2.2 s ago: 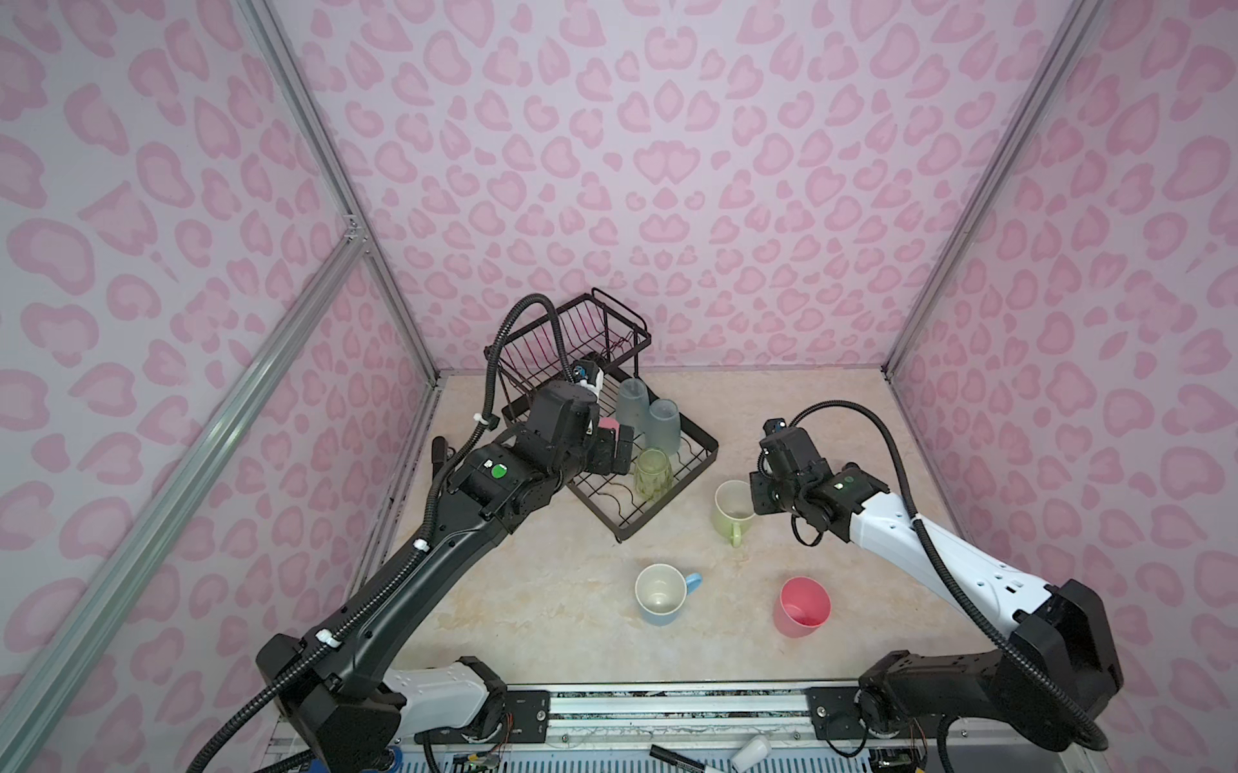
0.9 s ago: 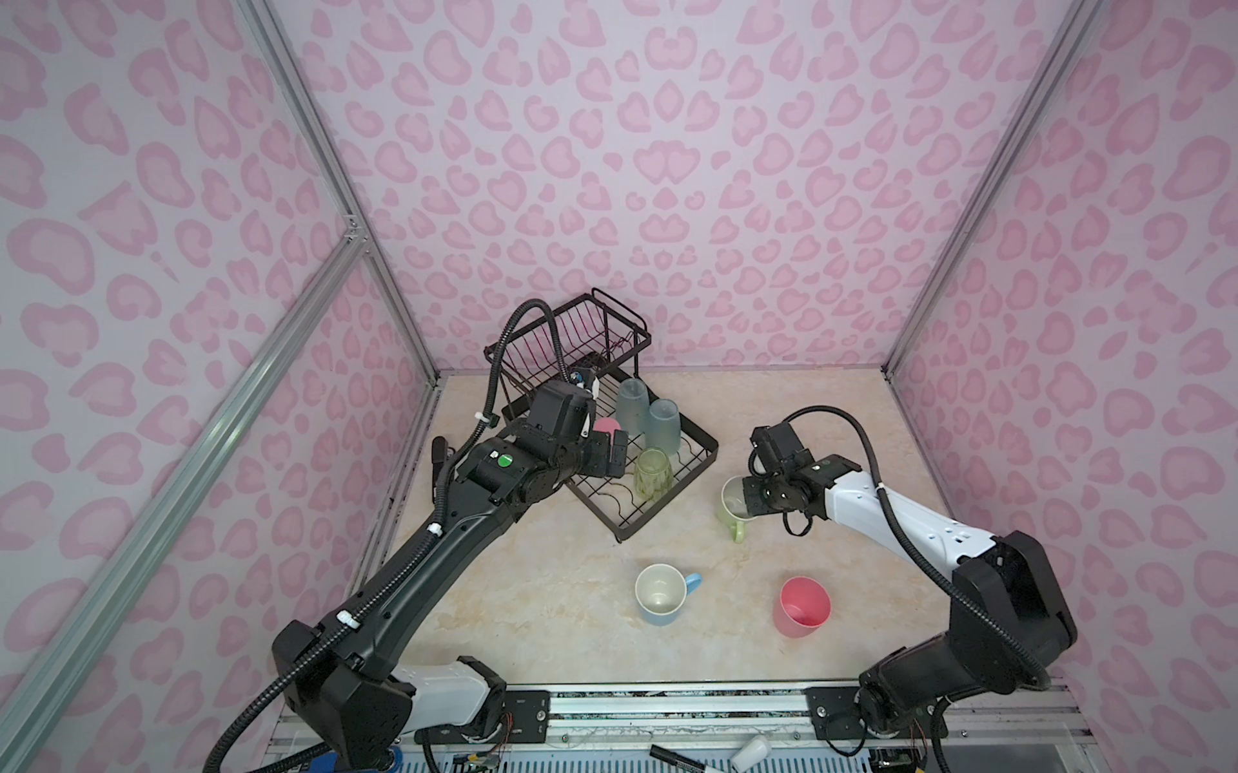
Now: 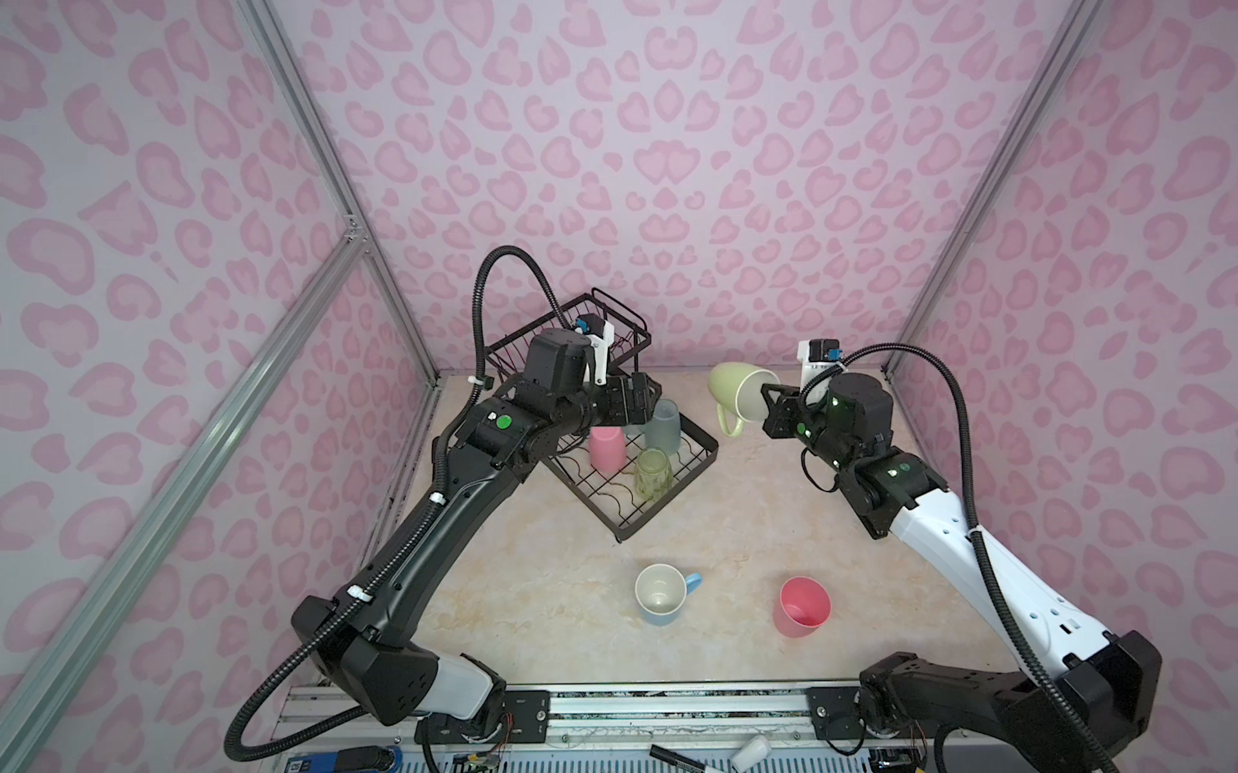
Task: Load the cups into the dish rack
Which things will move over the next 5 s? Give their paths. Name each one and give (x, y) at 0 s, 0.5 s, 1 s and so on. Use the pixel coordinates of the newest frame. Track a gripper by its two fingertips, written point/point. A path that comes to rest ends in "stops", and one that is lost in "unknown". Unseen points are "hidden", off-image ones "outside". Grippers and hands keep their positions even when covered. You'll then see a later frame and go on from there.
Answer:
light green mug: (743, 392) (735, 323) (738, 312) (736, 307) (730, 308) (727, 306) (725, 305) (724, 304) (723, 306) (715, 307) (679, 303)
left gripper: (652, 415)/(662, 386) (658, 386)/(679, 358) (667, 372)/(692, 341) (676, 360)/(702, 330) (686, 352)/(706, 328) (699, 345)/(714, 327) (705, 337)/(713, 326) (703, 334)/(708, 325) (701, 334)/(706, 326) (694, 333)/(698, 325) (665, 332)/(666, 323)
right gripper: (766, 400)/(762, 388) (754, 338)/(756, 327) (754, 332)/(759, 321) (751, 330)/(756, 318) (744, 332)/(750, 320) (742, 330)/(749, 319) (740, 332)/(749, 320) (738, 334)/(751, 323) (738, 338)/(752, 326) (735, 341)/(749, 331) (730, 353)/(740, 345)

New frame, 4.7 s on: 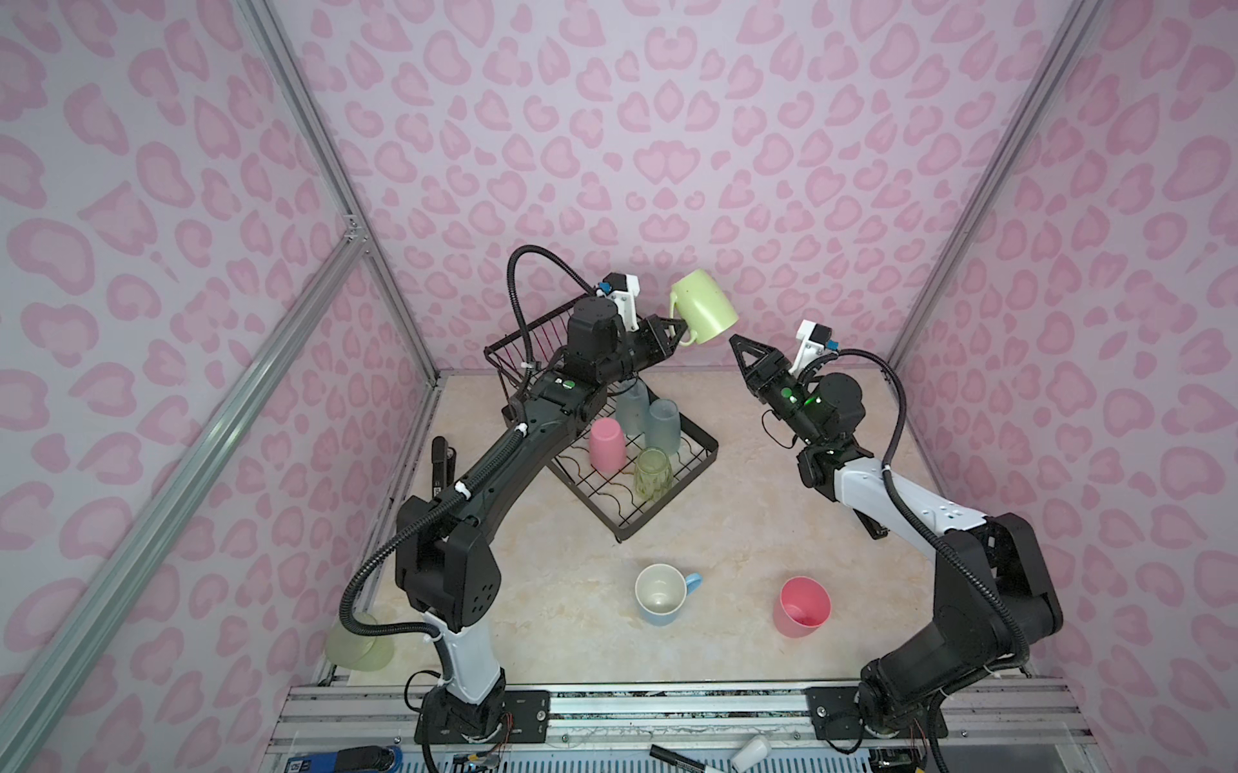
light green mug: (702, 307) (663, 300) (621, 294) (576, 288) (583, 295) (590, 303) (594, 312) (596, 321) stops
left gripper: (683, 330)/(687, 323) (652, 333)/(652, 323) (611, 329)/(609, 318) (561, 321)/(561, 311) (568, 325)/(568, 315) (574, 328)/(574, 319) (579, 334)/(579, 324) (581, 340)/(581, 330) (582, 343)/(582, 330) stops
right gripper: (731, 342)/(743, 336) (730, 360)/(737, 351) (728, 372)/(732, 362) (725, 381)/(727, 369) (709, 398)/(712, 382) (693, 415)/(698, 394) (683, 425)/(689, 403) stops

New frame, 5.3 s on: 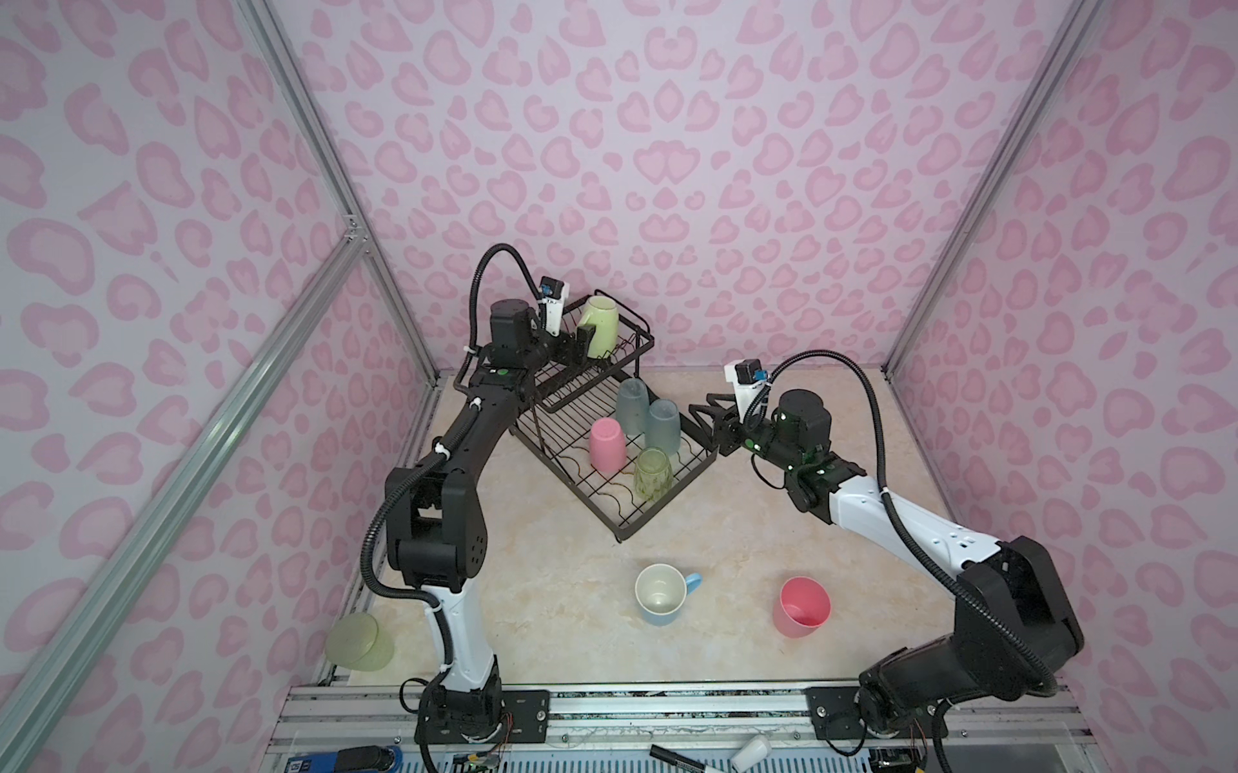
left gripper: (584, 356)/(596, 329) (572, 347)/(580, 317) (533, 393)/(543, 369) (493, 439)/(507, 421) (486, 508)/(505, 491) (545, 545)/(547, 522) (610, 579)/(608, 543) (643, 598)/(652, 561) (649, 601)/(667, 570) stops
right gripper: (685, 425)/(693, 402) (683, 426)/(690, 405) (685, 436)/(687, 418) (687, 446)/(683, 431) (683, 466)/(673, 448) (693, 491)/(683, 473) (721, 496)/(709, 470) (732, 503)/(719, 473) stops

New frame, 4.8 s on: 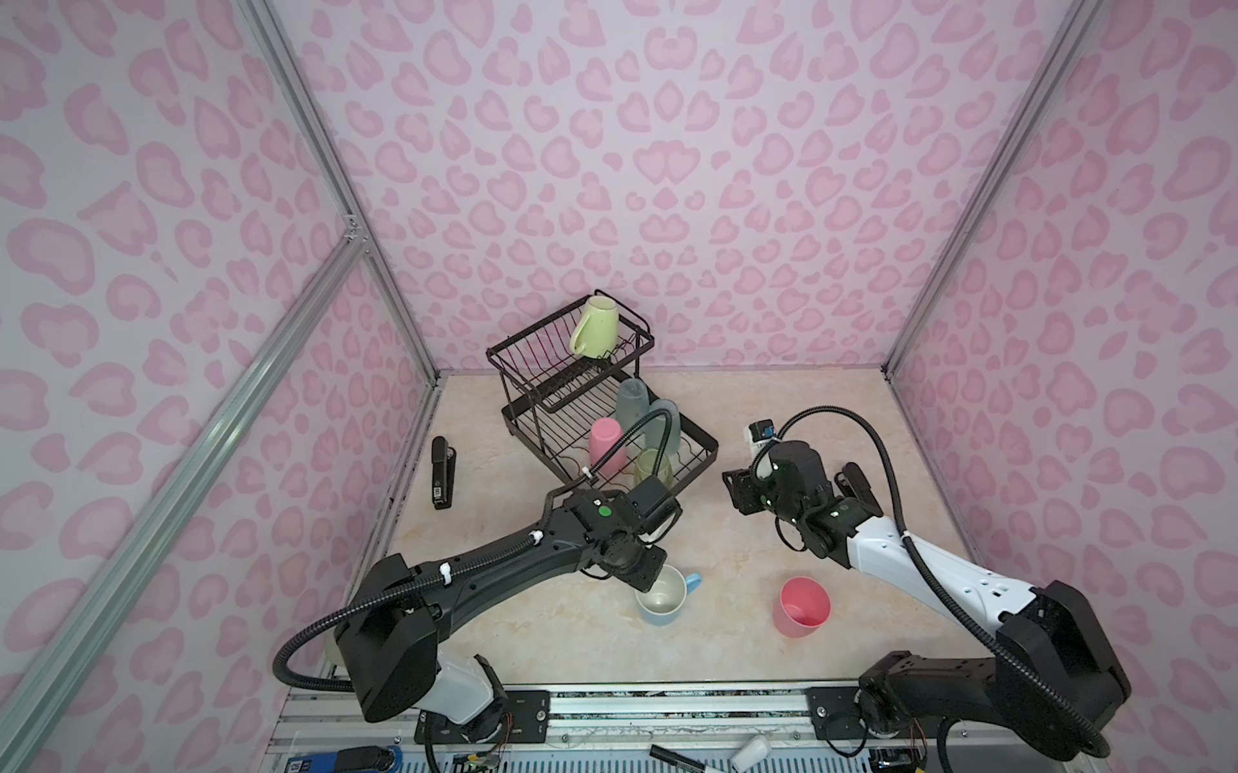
light blue mug with white interior: (662, 593) (662, 593) (662, 593) (661, 588) (661, 563) (679, 509) (698, 457) (718, 404) (733, 374) stops
left gripper: (644, 591)/(663, 564) (647, 597)/(660, 569) (651, 597)/(660, 577) (653, 593)/(660, 578) (650, 578)/(656, 565) (661, 534)/(667, 524) (676, 472)/(684, 469) (691, 409)/(701, 414) (704, 372)/(715, 381) stops
right gripper: (735, 504)/(722, 473) (735, 505)/(722, 474) (735, 506)/(724, 475) (738, 505)/(726, 472) (745, 495)/(734, 463) (763, 470)/(757, 438) (774, 442)/(768, 414) (786, 415)/(779, 389) (788, 396)/(780, 375) (775, 393)/(765, 376) (762, 400)/(756, 386)

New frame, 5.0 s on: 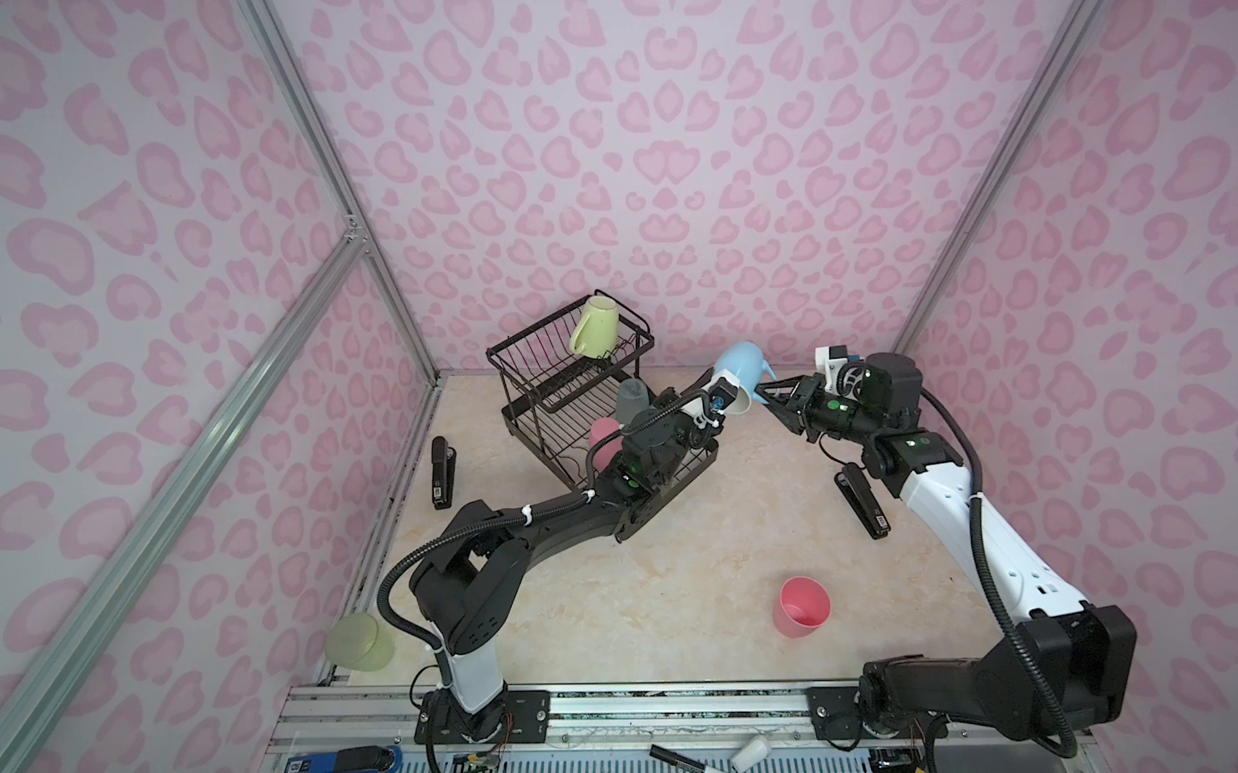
light blue mug with white interior: (739, 375) (740, 367) (753, 363) (739, 381) (712, 405) (667, 435) (616, 464) (608, 468) stops
left gripper: (710, 371)/(722, 379) (706, 369)/(724, 377) (706, 363)/(728, 387) (671, 358)/(705, 392) (652, 372)/(678, 391) (620, 397)/(632, 392) (585, 429)/(578, 390) (577, 447)/(570, 407) (574, 455)/(568, 414) (571, 460)/(566, 420) (569, 463)/(564, 424)
right gripper: (762, 400)/(756, 386) (759, 390)/(755, 383) (769, 389)/(767, 382) (753, 405)/(751, 398) (727, 427)/(724, 418) (685, 456)/(681, 447) (638, 481)/(634, 474) (627, 485)/(624, 478) (624, 487)/(620, 479) stops

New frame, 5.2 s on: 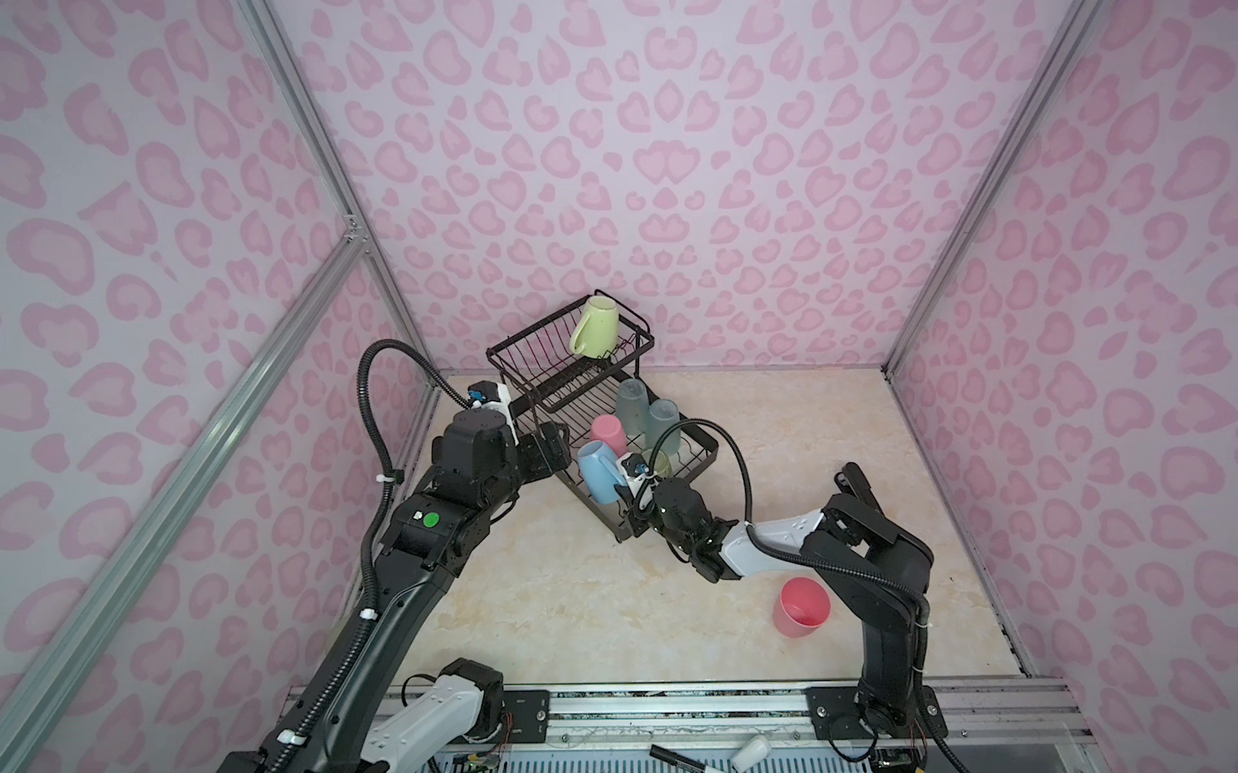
left gripper: (569, 464)/(563, 425) (571, 462)/(565, 423) (571, 462)/(565, 423) (571, 462)/(564, 423) (569, 463)/(562, 424) (567, 464)/(559, 425) (562, 472)/(556, 433) (557, 485)/(550, 446) (545, 511)/(534, 473) (511, 528)/(497, 496) (476, 542)/(459, 518)
right gripper: (619, 493)/(615, 485) (619, 493)/(615, 485) (620, 495)/(617, 486) (621, 499)/(620, 488) (620, 502)/(622, 491) (619, 506)/(625, 494) (620, 511)/(629, 497) (624, 511)/(634, 495) (648, 516)/(649, 492) (665, 516)/(660, 490) (678, 514)/(669, 487)

